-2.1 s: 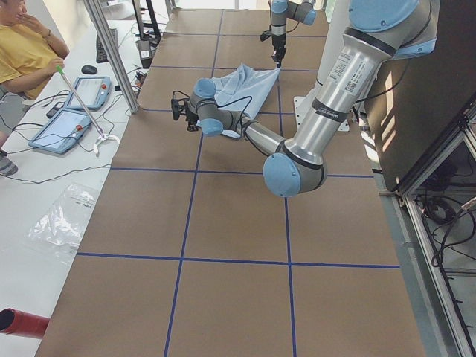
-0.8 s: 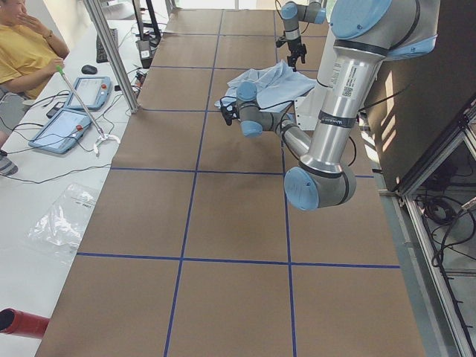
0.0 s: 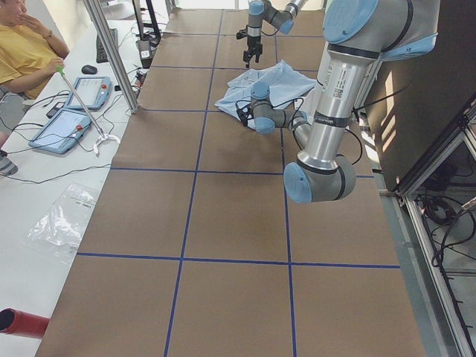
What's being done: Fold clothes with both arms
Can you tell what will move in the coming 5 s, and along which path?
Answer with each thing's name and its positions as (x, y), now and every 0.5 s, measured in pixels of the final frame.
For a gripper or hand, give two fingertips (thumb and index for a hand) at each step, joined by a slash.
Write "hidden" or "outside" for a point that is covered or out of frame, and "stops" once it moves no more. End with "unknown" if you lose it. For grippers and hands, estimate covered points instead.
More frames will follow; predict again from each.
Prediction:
light blue shirt: (267, 92) (267, 92) (263, 94) (255, 98) (245, 104) (234, 109) stops
hand on the right: (19, 22)/(18, 15) (19, 22)/(18, 14) (20, 22)/(19, 14) (20, 22)/(19, 14) (20, 22)/(19, 14) (20, 22)/(19, 14) (21, 21)/(20, 15) (22, 21)/(21, 16) (29, 28)/(28, 27) (36, 35)/(35, 38) (43, 42)/(42, 49)
robot's left gripper: (260, 129)/(256, 121) (260, 129)/(257, 123) (253, 124)/(253, 124) (227, 124)/(227, 124) (193, 120)/(193, 120) (184, 120)/(184, 119) (188, 133)/(187, 123) (189, 143)/(189, 132) (191, 147)/(191, 136) stops
robot's right gripper: (248, 68)/(257, 63) (247, 68)/(256, 63) (247, 69)/(256, 64) (247, 69)/(255, 64) (246, 70)/(254, 65) (241, 72)/(249, 67) (247, 83)/(254, 77) (265, 94)/(265, 83) (271, 96)/(264, 85) stops

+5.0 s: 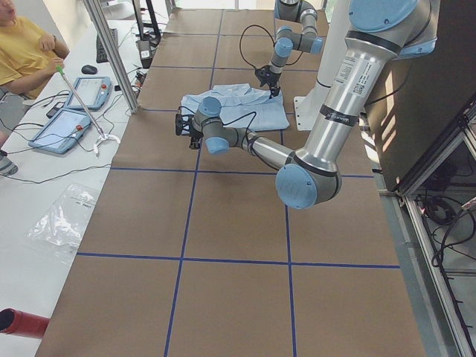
hand on the right: (42, 42)/(42, 49) (50, 46)/(51, 54) (53, 49)/(54, 56) (55, 52)/(57, 58) stops
robot's left gripper: (191, 147)/(191, 136) (191, 145)/(191, 135) (192, 141)/(192, 130) (192, 138)/(192, 127) stops
robot's right gripper: (270, 98)/(262, 87) (268, 95)/(260, 84) (269, 84)/(261, 74) (271, 78)/(264, 68) (264, 88)/(258, 77) (256, 94)/(251, 84) (249, 87)/(244, 77) (251, 76)/(246, 66) (250, 82)/(249, 73) (261, 96)/(268, 88) (264, 96)/(274, 91)

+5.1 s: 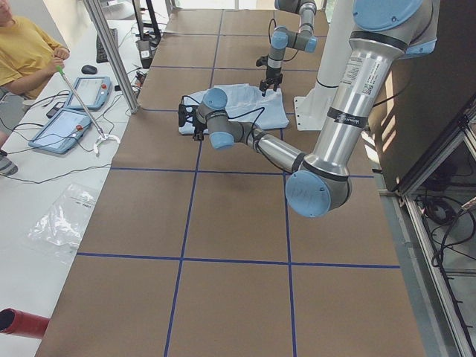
hand on the right: (55, 52)/(57, 58) (55, 52)/(57, 58) (55, 52)/(57, 58) (55, 52)/(57, 58) (55, 52)/(57, 58) (55, 52)/(57, 58) (55, 52)/(57, 58) (55, 52)/(57, 58) (55, 52)/(57, 58) (55, 52)/(57, 58) (49, 45)/(50, 48)
robot's left gripper: (195, 138)/(195, 127) (195, 138)/(195, 126) (195, 137)/(195, 126) (195, 137)/(195, 125) (196, 134)/(196, 123) (196, 133)/(196, 122) (218, 125)/(215, 114) (259, 124)/(253, 115) (283, 129)/(276, 121) stops
robot's right gripper: (264, 96)/(274, 91) (266, 94)/(276, 90) (270, 94)/(281, 90) (271, 95)/(282, 90) (274, 96)/(279, 94) (275, 94)/(276, 94) stops

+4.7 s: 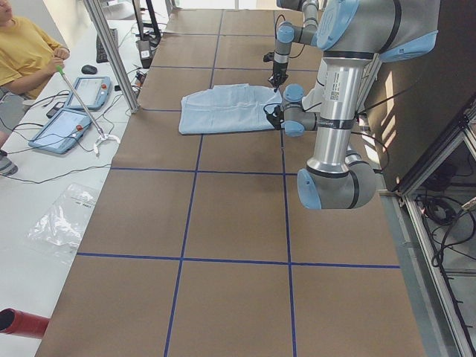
light blue shirt: (235, 109) (234, 109) (232, 109) (227, 109) (219, 109) (214, 109) (209, 109) (206, 109) stops
hand on the right: (55, 52)/(57, 58) (45, 40)/(45, 41) (36, 28)/(33, 25) (31, 21)/(26, 15) (31, 21)/(27, 15) (34, 24)/(31, 19) (37, 27)/(34, 24) (37, 29)/(35, 26) stops
robot's left gripper: (286, 128)/(280, 121) (286, 127)/(280, 121) (282, 122)/(282, 122) (273, 106)/(273, 106) (246, 94)/(246, 94) (225, 97)/(225, 97) (203, 106)/(203, 106) (186, 117)/(186, 117) (177, 123)/(176, 121) (173, 127)/(169, 120) (172, 130)/(168, 122)
robot's right gripper: (276, 92)/(276, 92) (276, 92)/(276, 92) (276, 92)/(276, 92) (269, 86)/(269, 86) (249, 76)/(249, 76) (228, 76)/(228, 76) (202, 82)/(202, 82) (190, 88)/(190, 88) (187, 92)/(187, 92) (180, 88)/(184, 87) (178, 81)/(187, 78)

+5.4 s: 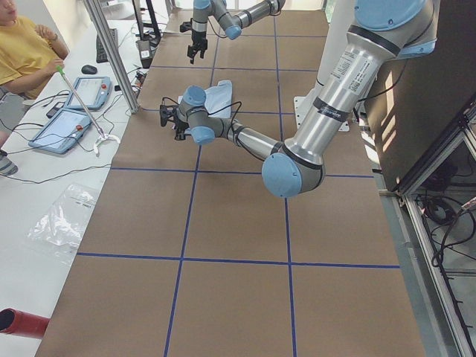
hand on the left: (59, 61)/(63, 65) (59, 61)/(63, 65) (59, 61)/(63, 65) (59, 61)/(63, 65) (59, 61)/(63, 65) (59, 61)/(63, 65) (59, 61)/(63, 65) (59, 61)/(63, 65) (59, 60)/(63, 64) (55, 60)/(59, 64) (47, 61)/(51, 63)
hand on the right: (38, 31)/(36, 29) (38, 32)/(36, 30) (38, 33)/(36, 31) (39, 34)/(37, 33) (41, 35)/(38, 35) (42, 37)/(40, 38) (43, 38)/(42, 40) (44, 38)/(44, 42) (46, 39)/(47, 45) stops
robot's left gripper: (177, 139)/(176, 129) (177, 152)/(181, 142) (183, 189)/(193, 174) (198, 210)/(211, 191) (199, 222)/(211, 201) (199, 223)/(210, 201) (203, 224)/(214, 203) (208, 226)/(218, 203) (208, 222)/(219, 199) stops
robot's right gripper: (192, 64)/(201, 59) (206, 37)/(209, 31) (215, 20)/(215, 13) (222, 8)/(223, 2) (230, 11)/(230, 5) (232, 13)/(231, 7) stops

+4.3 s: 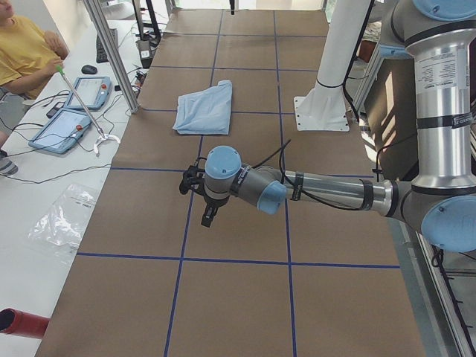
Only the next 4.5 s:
hand on the left: (59, 60)/(62, 64) (51, 61)/(54, 64) (44, 62)/(47, 64) (52, 68)/(57, 74) (55, 70)/(61, 76) stops
hand on the right: (47, 39)/(48, 46) (46, 39)/(49, 46) (46, 39)/(49, 46) (46, 39)/(49, 46) (42, 34)/(43, 38) (36, 26)/(35, 26) (31, 20)/(28, 16) (32, 21)/(29, 17) stops
robot's left gripper: (208, 221)/(218, 198) (208, 222)/(218, 199) (208, 222)/(218, 199) (208, 222)/(218, 199) (207, 219)/(217, 196) (204, 215)/(215, 193) (203, 213)/(215, 191) (203, 209)/(215, 188) stops

